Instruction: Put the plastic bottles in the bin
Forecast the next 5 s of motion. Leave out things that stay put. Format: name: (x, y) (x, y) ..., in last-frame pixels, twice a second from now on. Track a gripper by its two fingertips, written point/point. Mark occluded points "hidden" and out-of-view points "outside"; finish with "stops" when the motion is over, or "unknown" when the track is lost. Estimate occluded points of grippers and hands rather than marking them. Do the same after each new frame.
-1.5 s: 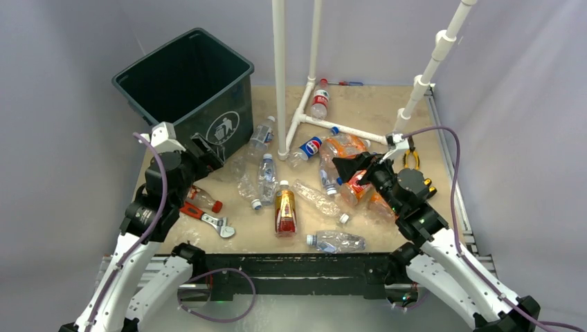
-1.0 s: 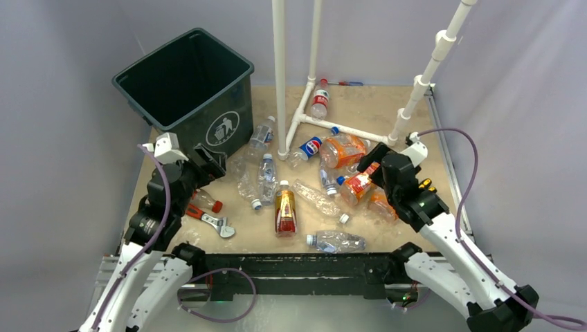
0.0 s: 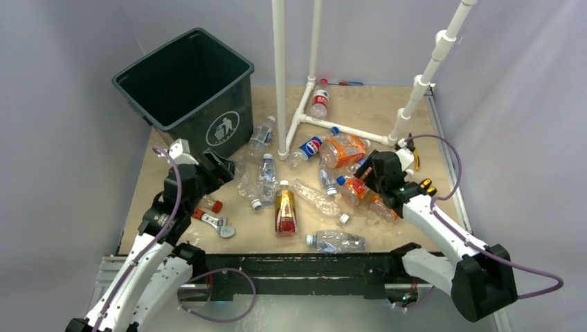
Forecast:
large orange-label bottle: (359, 185) (354, 174) (350, 164) (322, 177) (298, 190) (285, 198) (281, 194) (279, 192) (276, 193) (263, 177) (214, 94)
crushed orange-label bottle: (385, 205) (387, 203) (389, 202) (391, 196) (394, 192) stops
robot's left gripper: (212, 175)/(234, 162) (210, 175)/(233, 163) (202, 159)/(227, 150) (229, 146)/(250, 150) (245, 143)/(258, 162) (256, 152)/(262, 174) (264, 154)/(268, 166) (268, 153)/(270, 161) (271, 156)/(272, 163) (263, 146)/(266, 151) (180, 53)/(192, 54)
robot's right gripper: (359, 170)/(377, 182) (362, 170)/(375, 177) (351, 160)/(363, 158) (319, 192)/(321, 178) (293, 211)/(295, 195) (288, 210)/(290, 195) (285, 202)/(288, 187) (279, 203)/(282, 189) (278, 204)/(281, 189) (278, 210)/(284, 182) (332, 208)/(337, 177)

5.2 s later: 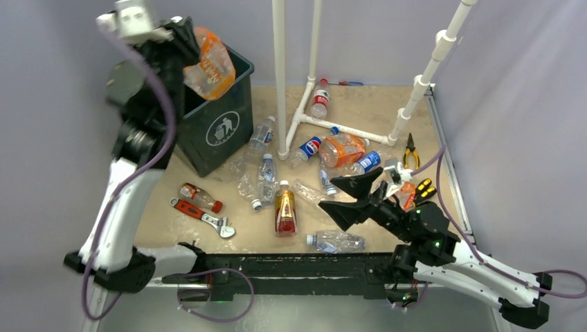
crushed orange-label bottle: (395, 191) (395, 191) (395, 191) (395, 191) (395, 191) (392, 194) (389, 199) stops
robot's left gripper: (174, 19)/(187, 17) (205, 24)/(216, 23) (193, 38)/(214, 34) (149, 41)/(185, 24) (214, 144)/(241, 139) (231, 183)/(254, 179) (235, 187)/(256, 181) stops
robot's right gripper: (319, 201)/(330, 179) (323, 193)/(338, 175) (324, 193)/(341, 177) (321, 182)/(341, 170) (313, 184)/(338, 181) (350, 159)/(371, 171) (360, 161)/(378, 176) (354, 145)/(368, 163) (360, 158)/(373, 176) (364, 159)/(375, 176) (362, 160)/(371, 171)

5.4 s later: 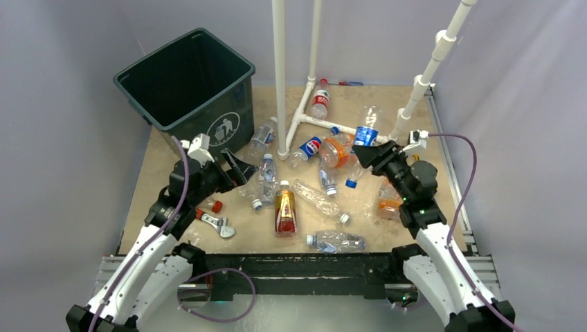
large Pepsi bottle: (364, 145) (315, 178) (296, 193) (289, 197) (283, 199) (279, 200) (278, 197) (276, 179) (246, 132) (245, 123) (244, 125)
crushed orange-label bottle: (390, 200) (392, 198) (399, 191) stops
robot's left gripper: (237, 174)/(256, 167) (258, 148)/(269, 154) (257, 144)/(265, 170) (262, 156)/(267, 182) (271, 163)/(269, 185) (271, 168)/(269, 187) (270, 171)/(269, 187) (262, 153)/(262, 169) (207, 111)/(200, 127) (205, 102)/(195, 116) (208, 102)/(197, 115)
robot's right gripper: (354, 146)/(363, 149) (306, 196)/(308, 183) (298, 205)/(301, 192) (301, 209)/(303, 193) (289, 209)/(289, 192) (281, 215)/(281, 199) (280, 211)/(281, 195) (300, 210)/(303, 179) (317, 196)/(317, 166) (277, 168)/(274, 140) (243, 138)/(250, 113)

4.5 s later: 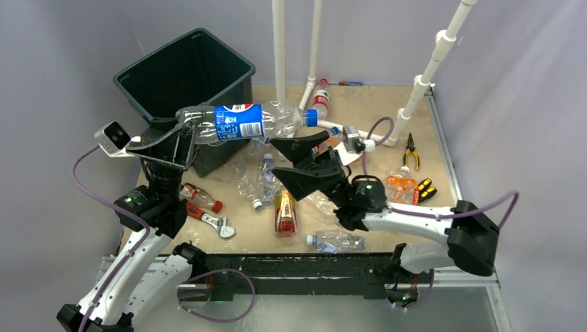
large Pepsi bottle: (245, 122) (244, 125) (244, 127) (237, 121) (236, 115) (242, 114) (246, 114) (249, 113) (281, 123) (314, 136) (307, 163)
robot's left gripper: (205, 102)/(195, 116) (208, 102)/(197, 115) (206, 107)/(195, 119) (208, 109)/(197, 117) (201, 102)/(188, 107) (207, 102)/(194, 107) (209, 102)/(195, 108) (216, 99)/(201, 105) (214, 106)/(200, 112) (184, 91)/(203, 92) (241, 124)/(261, 141)
robot's right gripper: (274, 167)/(272, 139) (243, 137)/(249, 112) (222, 145)/(231, 118) (220, 147)/(228, 120) (219, 144)/(229, 115) (221, 131)/(234, 102) (222, 115)/(233, 89) (222, 111)/(229, 95) (237, 126)/(243, 109) (308, 126)/(316, 107) (279, 185)/(288, 172)

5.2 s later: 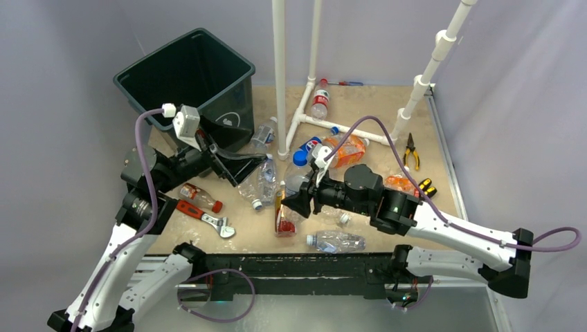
large Pepsi bottle: (295, 184) (293, 190) (295, 191) (299, 191) (299, 191) (283, 171) (257, 120) (243, 84) hidden hidden hidden
robot's left gripper: (252, 130)/(267, 154) (270, 141)/(277, 169) (302, 159)/(310, 186) (303, 152)/(311, 172) (315, 166)/(318, 174) (293, 153)/(298, 162) (231, 77)/(245, 81) (215, 39)/(231, 39) (185, 7)/(198, 4) (217, 39)/(227, 39) (197, 46)/(231, 42)
robot's right gripper: (282, 199)/(290, 186) (281, 207)/(287, 193) (283, 208)/(289, 194) (286, 210)/(292, 197) (286, 211)/(292, 198) (284, 214)/(295, 186) (319, 205)/(329, 177) (315, 199)/(329, 180) (329, 201)/(342, 184) (336, 199)/(350, 184) (334, 198)/(349, 184)

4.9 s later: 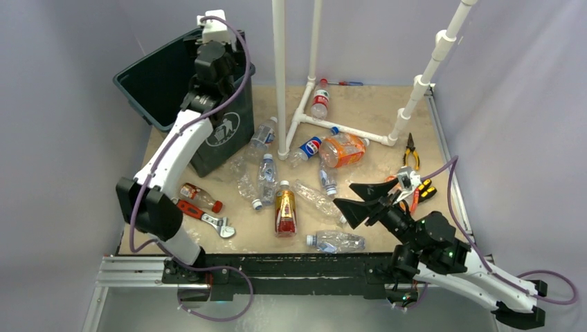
robot's left gripper: (202, 47)/(235, 44) (166, 88)/(200, 79) (215, 148)/(241, 143) (233, 169)/(254, 165) (241, 171)/(260, 166) (242, 172)/(261, 166) (243, 173)/(261, 166) (241, 174)/(260, 167) (240, 175)/(259, 168) (238, 175)/(257, 168) (231, 168)/(252, 162)
robot's right gripper: (334, 198)/(349, 184) (330, 181)/(353, 179) (337, 164)/(358, 172) (339, 162)/(350, 177) (349, 151)/(354, 170) (346, 153)/(346, 171) (347, 150)/(345, 168) (346, 144)/(342, 162) (343, 137)/(339, 155) (341, 140)/(339, 153) (340, 152)/(342, 159)

